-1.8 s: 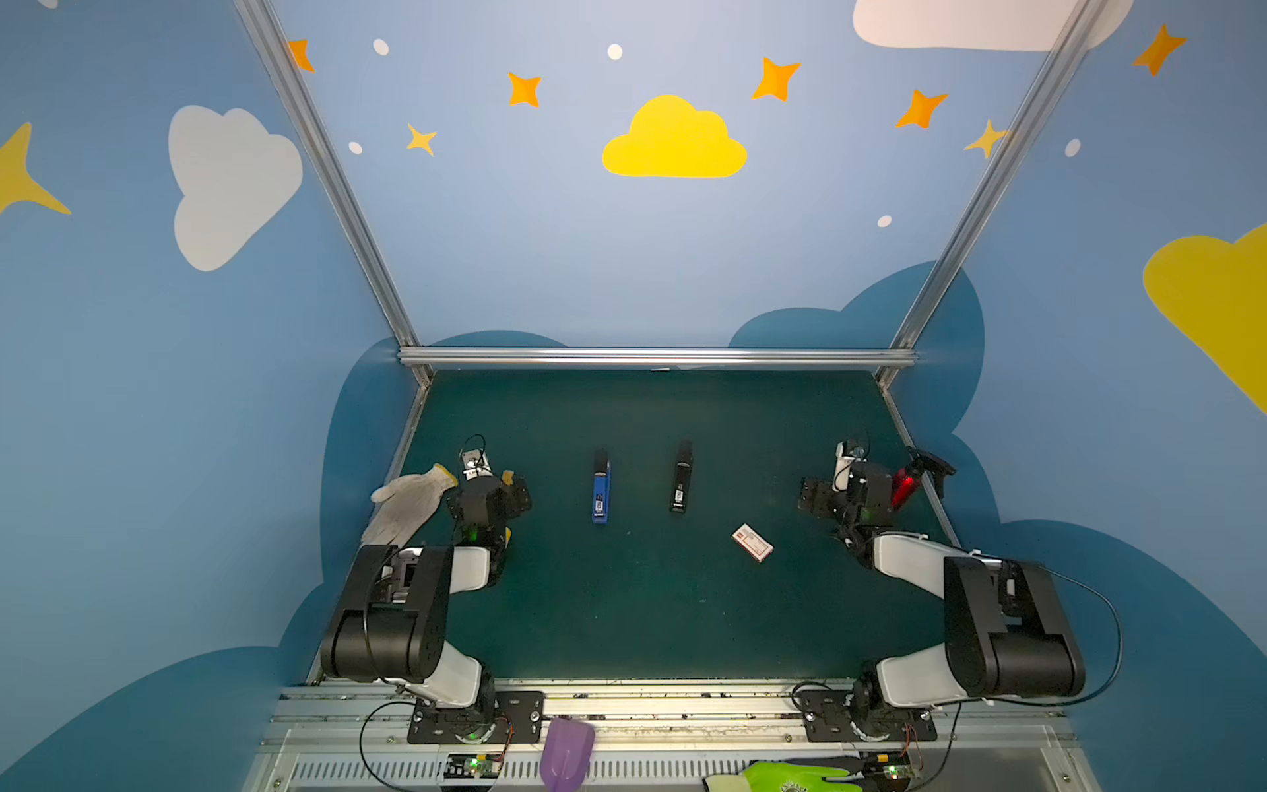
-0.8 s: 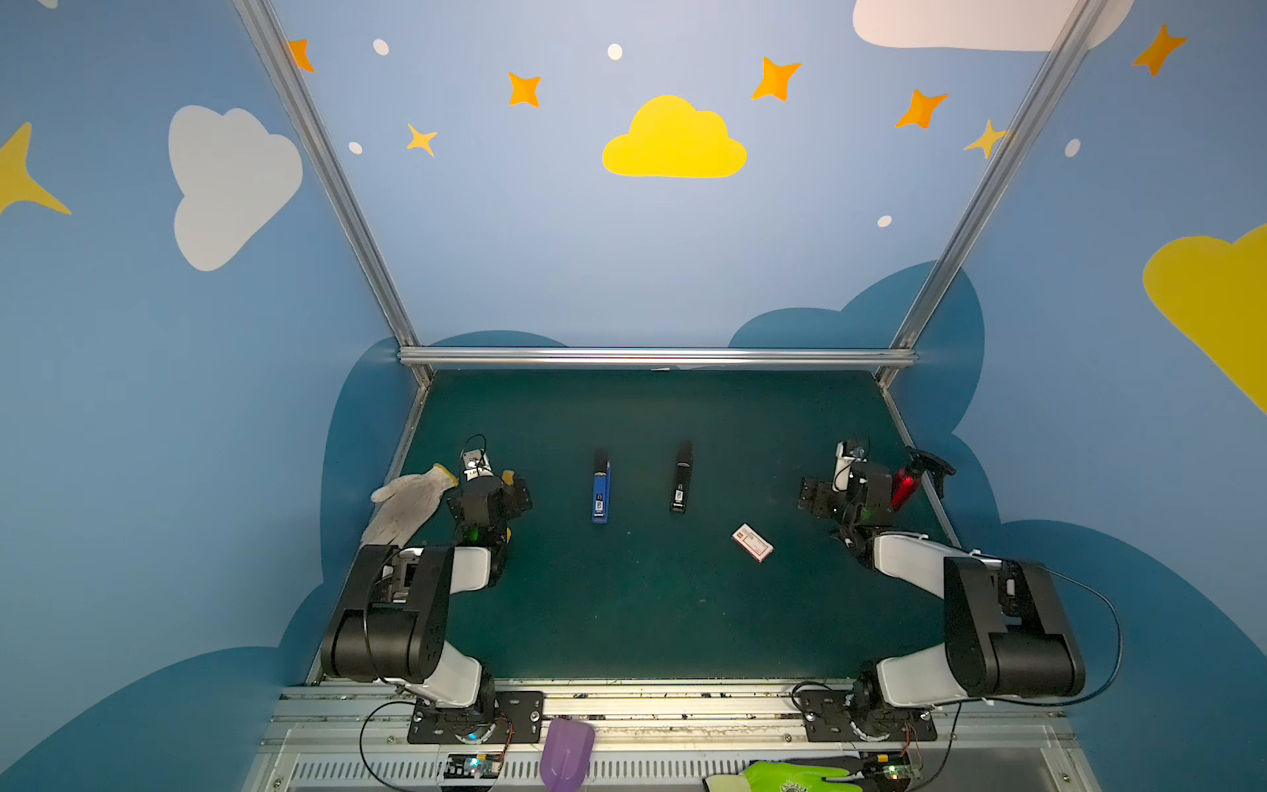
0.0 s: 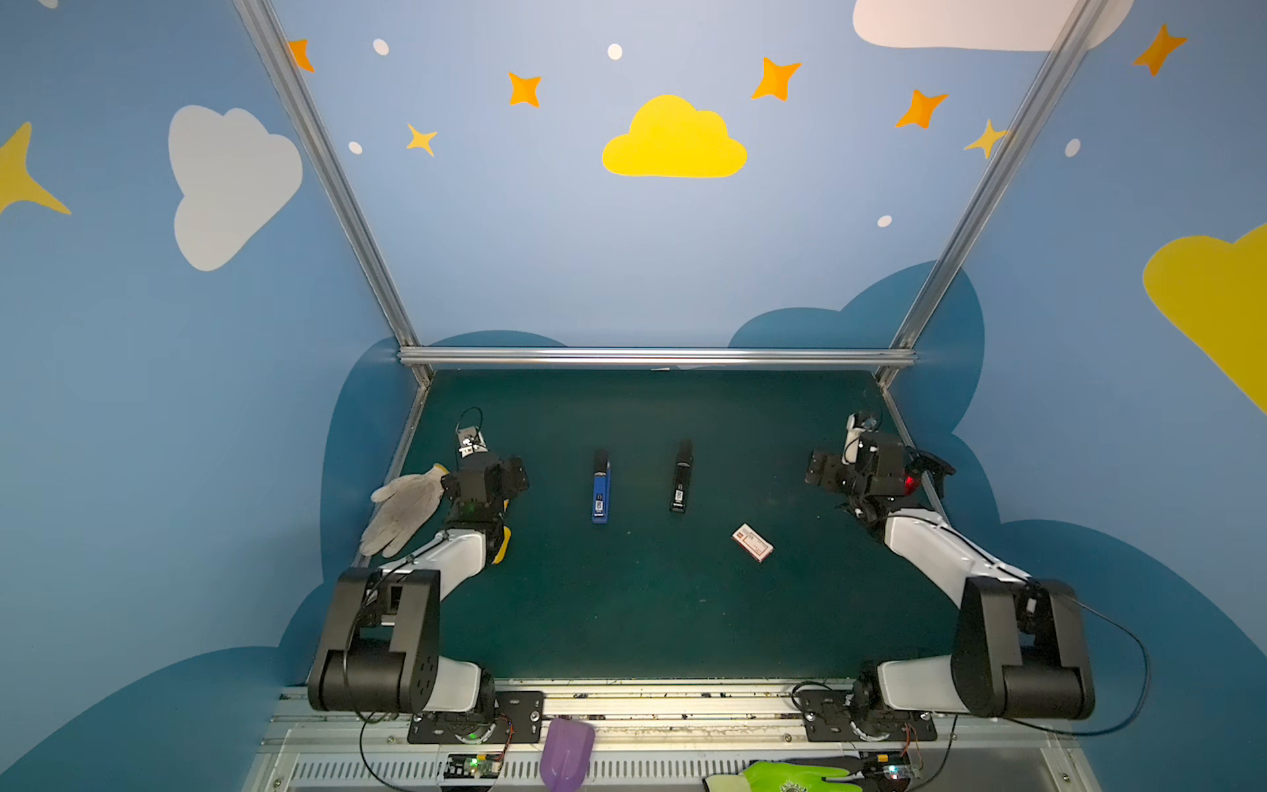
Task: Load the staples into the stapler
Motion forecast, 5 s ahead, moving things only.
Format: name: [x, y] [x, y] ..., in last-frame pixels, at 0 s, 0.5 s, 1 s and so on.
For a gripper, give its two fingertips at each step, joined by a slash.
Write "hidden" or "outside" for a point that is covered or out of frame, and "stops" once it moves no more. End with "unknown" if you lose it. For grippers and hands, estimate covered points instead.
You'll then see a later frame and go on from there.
blue stapler: [600, 487] [600, 487] [600, 487] [603, 487] [594, 509] [588, 523] [587, 527] [590, 522] [591, 515] [596, 500] [605, 497]
left gripper: [525, 481]/[501, 485] [562, 475]/[536, 478] [599, 469]/[572, 472] [612, 464]/[591, 465] [603, 485]/[585, 485] [598, 500]/[580, 500] [596, 504]/[579, 504] [596, 500]/[580, 500] [593, 495]/[578, 496] [587, 491]/[575, 499] [594, 521]/[581, 527]
right gripper: [806, 479]/[812, 455] [783, 489]/[786, 471] [760, 500]/[761, 486] [731, 513]/[734, 501] [689, 498]/[692, 485] [645, 490]/[646, 478] [613, 488]/[614, 478] [599, 485]/[601, 475] [598, 480]/[600, 471] [606, 465]/[608, 457] [619, 447]/[621, 439]

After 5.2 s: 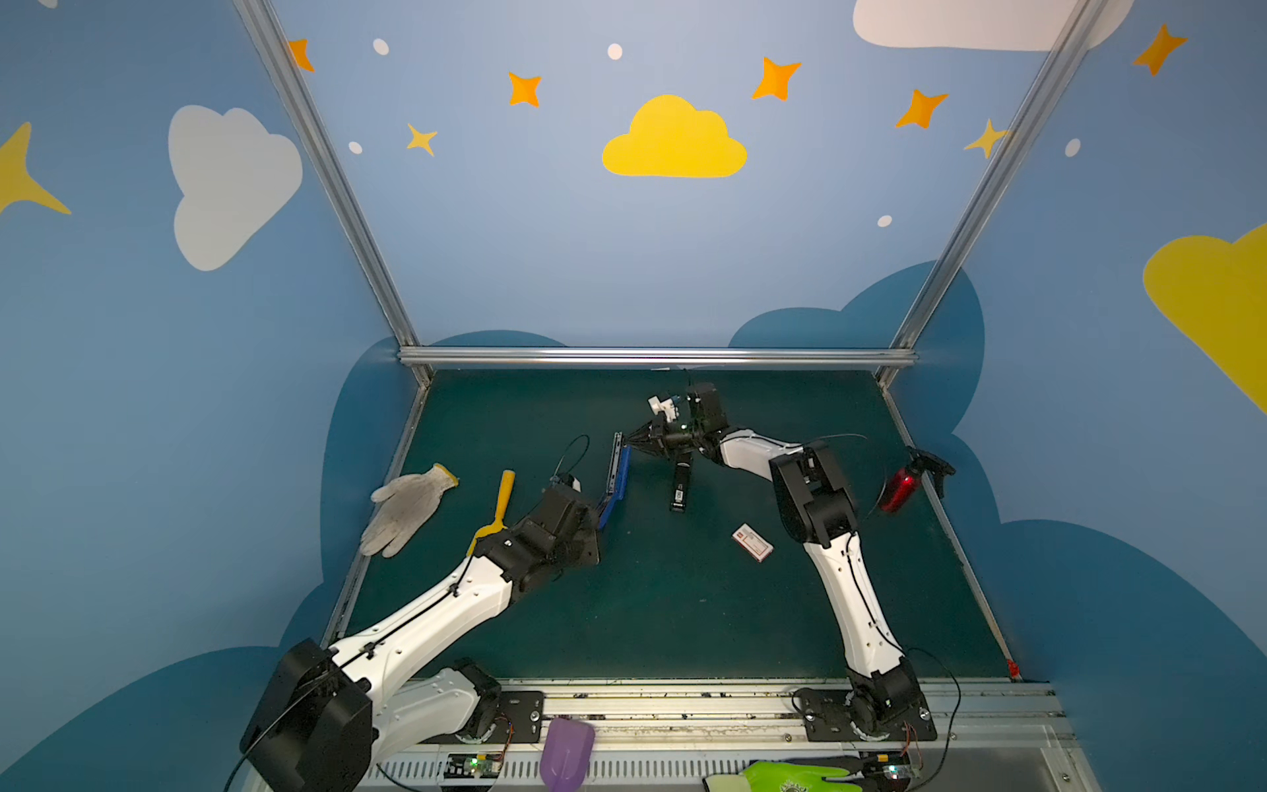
blue stapler: [606, 501] [606, 505] [591, 510] [574, 500] [569, 493] [565, 491] [564, 491] [564, 491] [572, 501] [580, 513] [589, 525]
left gripper: [598, 543]/[582, 543] [602, 552]/[586, 550] [595, 562]/[578, 560] [587, 558]/[568, 557] [576, 548]/[556, 546] [557, 536]/[539, 531] [571, 528]/[547, 527] [586, 499]/[564, 496] [600, 502]/[577, 501] [614, 510]/[590, 513] [628, 518]/[602, 525]
right gripper: [622, 442]/[624, 434] [624, 442]/[626, 434] [637, 432]/[638, 420] [651, 430]/[650, 418] [669, 439]/[669, 427] [688, 466]/[688, 454] [706, 485]/[706, 471] [712, 497]/[710, 484] [714, 504]/[712, 490] [715, 509]/[714, 495] [716, 514]/[716, 500]

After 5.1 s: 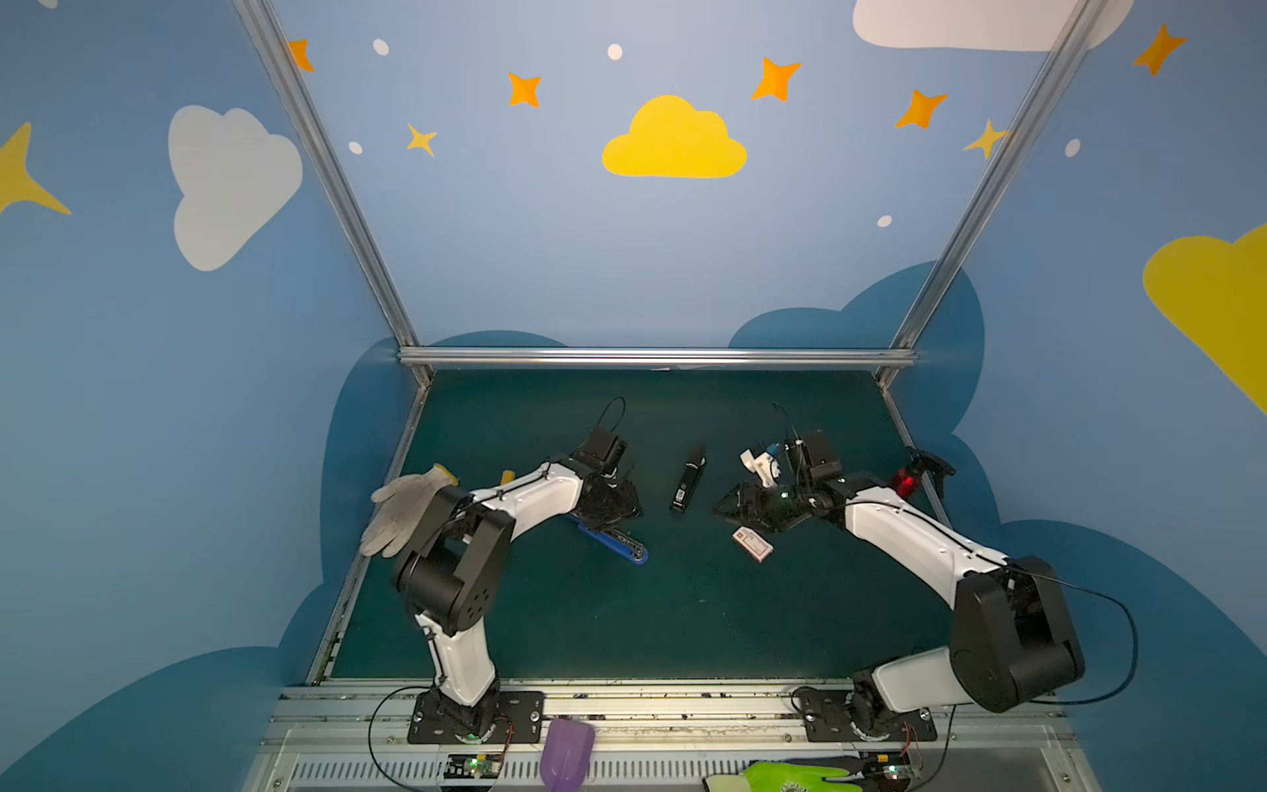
blue stapler: [590, 527] [590, 529] [602, 517] [612, 485] [595, 483] [586, 479] stops
black stapler: [689, 479] [689, 479] [689, 479] [689, 479] [689, 479] [689, 479] [689, 479] [688, 480] [687, 481] [675, 493] [661, 507]
left gripper: [630, 519]/[604, 527] [604, 531]/[582, 533] [608, 515]/[590, 521] [624, 487]/[604, 489] [607, 479]/[587, 479] [603, 476]/[580, 475] [644, 471]/[616, 468] [701, 463]/[676, 460] [703, 468]/[682, 466] [691, 482]/[672, 480] [675, 498]/[657, 495]
right gripper: [717, 515]/[717, 501] [717, 513]/[717, 499] [717, 513]/[717, 499] [717, 513]/[717, 499] [717, 513]/[717, 499] [719, 512]/[719, 498] [734, 512]/[734, 499] [751, 515]/[754, 503] [754, 520]/[757, 508] [726, 515]/[729, 503] [691, 508]/[693, 496]

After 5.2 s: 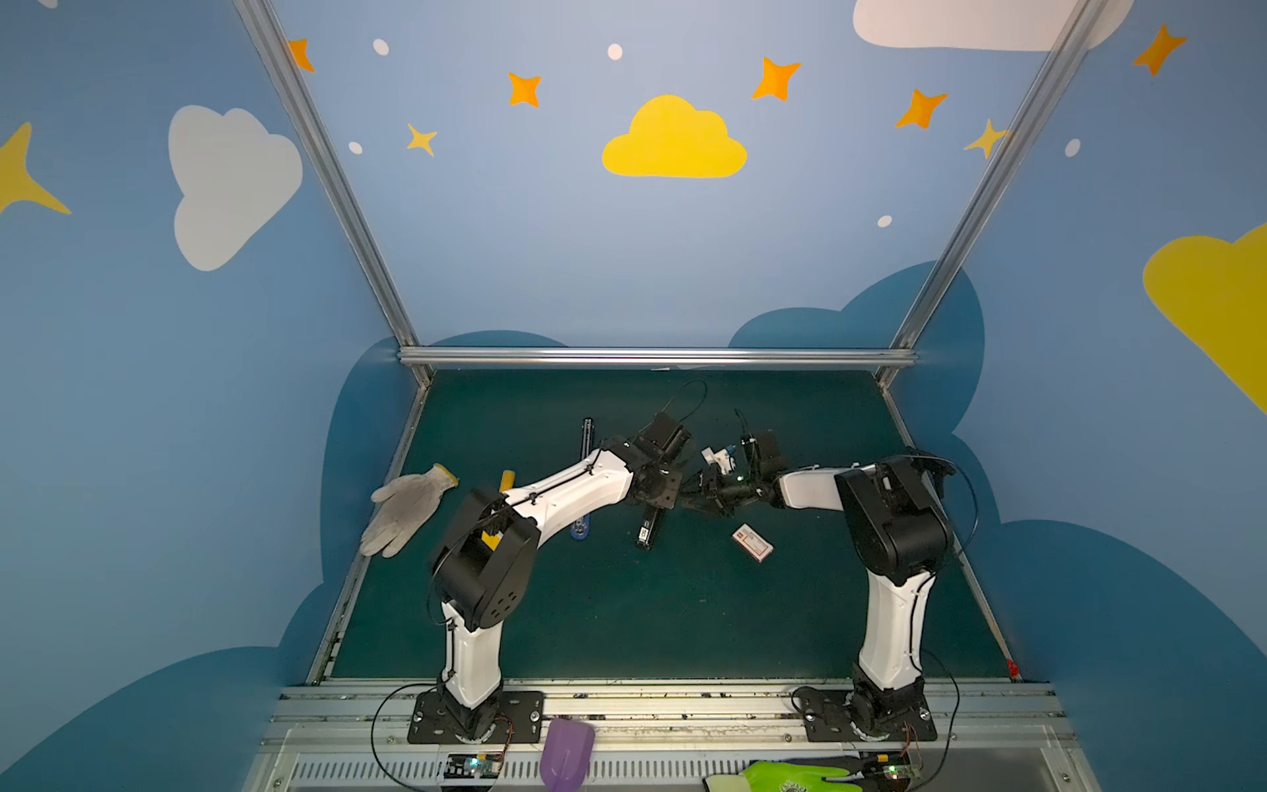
black stapler: [655, 513] [653, 513] [653, 513] [656, 509] [662, 503] [669, 495] [679, 486] [694, 482] [691, 488] [688, 494] [681, 502]
left gripper: [669, 505]/[651, 501] [667, 505]/[649, 501] [667, 504]/[649, 500] [663, 507]/[646, 505] [655, 520]/[639, 521] [643, 551]/[626, 552] [639, 571]/[620, 572] [653, 553]/[633, 557] [672, 519]/[652, 522] [691, 484]/[671, 486] [684, 482]/[668, 484]
right gripper: [677, 505]/[679, 493] [673, 499]/[675, 487] [669, 496]/[671, 484] [671, 491]/[673, 480] [682, 485]/[684, 476] [698, 478]/[700, 469] [707, 471]/[709, 463] [712, 470]/[714, 462] [708, 474]/[710, 466] [704, 478]/[706, 470] [697, 485]/[699, 476]

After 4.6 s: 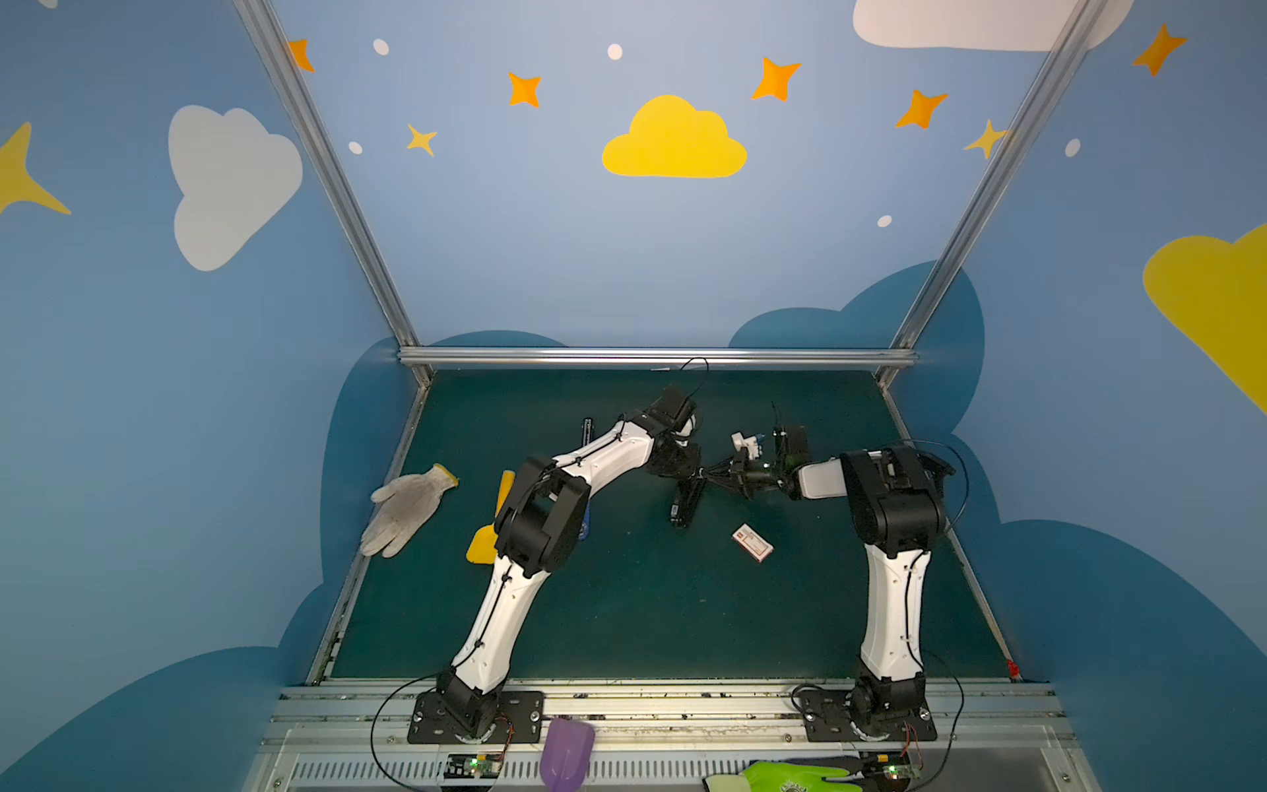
black stapler: [687, 495] [679, 504] [675, 501] [665, 507] [665, 507] [670, 515] [676, 517] [677, 517] [674, 514] [662, 501] [668, 480]
left gripper: [695, 477]/[675, 479] [682, 483]/[666, 485] [665, 499]/[653, 505] [641, 535]/[631, 541] [637, 561]/[625, 562] [632, 579]/[617, 581] [649, 569]/[630, 576] [696, 566]/[670, 571] [697, 567]/[657, 564] [662, 514]/[637, 515] [672, 481]/[652, 487]
right gripper: [703, 479]/[705, 471] [695, 487]/[697, 477] [697, 481]/[699, 473] [697, 481]/[699, 473] [700, 475]/[702, 465] [702, 473]/[704, 463] [709, 472]/[711, 460] [741, 485]/[740, 470] [775, 499]/[773, 484] [778, 502]/[778, 488] [780, 506]/[780, 492]

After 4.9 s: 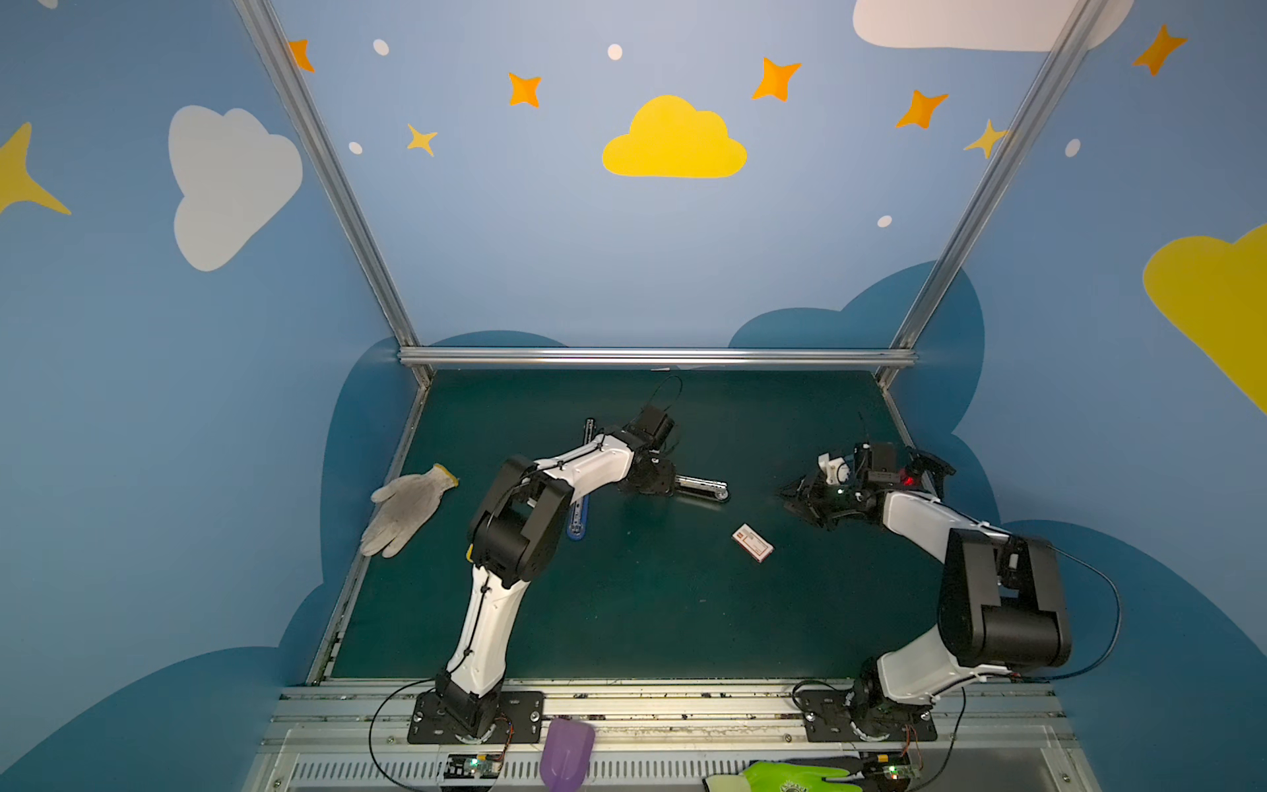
black stapler: [667, 483] [673, 467] [677, 461] [677, 460] [660, 465] stops
small white staple box: [752, 541] [752, 541] [752, 541] [752, 541] [752, 541] [752, 541] [752, 541] [752, 541] [733, 551] [705, 563] [677, 575]
left gripper: [671, 485]/[651, 491] [673, 465]/[655, 473] [685, 461]/[666, 467] [688, 464]/[668, 465] [670, 470]/[650, 470] [664, 465]/[643, 465] [667, 471]/[639, 471] [640, 509]/[608, 510] [621, 524]/[588, 527] [617, 535]/[583, 539] [616, 548]/[581, 554]
right gripper: [780, 505]/[780, 491] [782, 509]/[782, 495] [783, 513]/[782, 499] [783, 516]/[782, 502] [775, 518]/[774, 503] [770, 521]/[768, 506] [769, 521]/[767, 506] [758, 532]/[746, 519] [738, 547]/[720, 538] [722, 565]/[705, 554] [708, 584]/[694, 570]

